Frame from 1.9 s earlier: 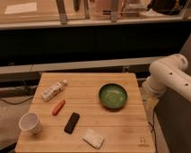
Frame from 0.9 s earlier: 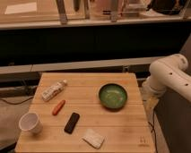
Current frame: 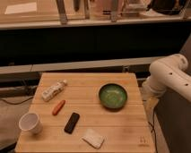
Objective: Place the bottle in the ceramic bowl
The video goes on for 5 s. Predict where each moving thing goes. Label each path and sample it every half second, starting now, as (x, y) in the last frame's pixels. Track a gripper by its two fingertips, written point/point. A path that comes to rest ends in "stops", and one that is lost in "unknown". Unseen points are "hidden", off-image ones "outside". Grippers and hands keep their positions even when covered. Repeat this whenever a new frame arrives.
robot's right gripper: (147, 110)/(141, 89) (147, 110)/(141, 89) (147, 110)/(141, 89) (146, 110)/(141, 88) (132, 105)/(125, 85) (122, 101)/(114, 81) (113, 96)/(103, 78) (109, 92)/(97, 75) (102, 89)/(90, 73) (95, 88)/(82, 74) (89, 88)/(75, 74)

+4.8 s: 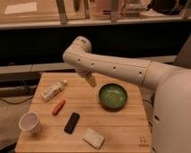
robot's right gripper: (93, 88)/(79, 74) (85, 87)/(70, 75) (78, 88)/(63, 77) (74, 89)/(59, 79) (72, 90)/(57, 81) (72, 91)/(56, 82) (70, 93)/(55, 85) (69, 94)/(54, 86) (67, 95)/(52, 88) (67, 95)/(51, 89) (67, 96)/(51, 89)

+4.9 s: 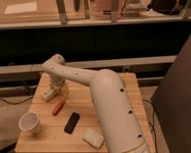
white plastic bottle: (54, 91) (54, 91) (54, 91) (55, 92) (59, 93) (61, 94) (61, 94) (60, 94) (58, 94) (56, 94) (56, 94)
robot's right gripper: (67, 96)/(51, 89) (66, 96)/(51, 90) (66, 96)/(50, 90) (66, 96)/(50, 91) (66, 96)/(50, 91) (66, 96)/(50, 92) (66, 97)/(50, 93) (66, 98)/(49, 94) (64, 98)/(49, 95) (62, 98)/(50, 96) (56, 97)/(54, 97)

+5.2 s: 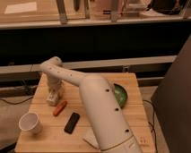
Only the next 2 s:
white plastic bottle: (56, 93) (55, 92) (57, 92) (59, 92) (61, 93)
robot's right gripper: (56, 97)/(55, 96) (56, 96)/(54, 96) (56, 96)/(55, 95) (60, 95)/(58, 95) (61, 96)/(60, 96)

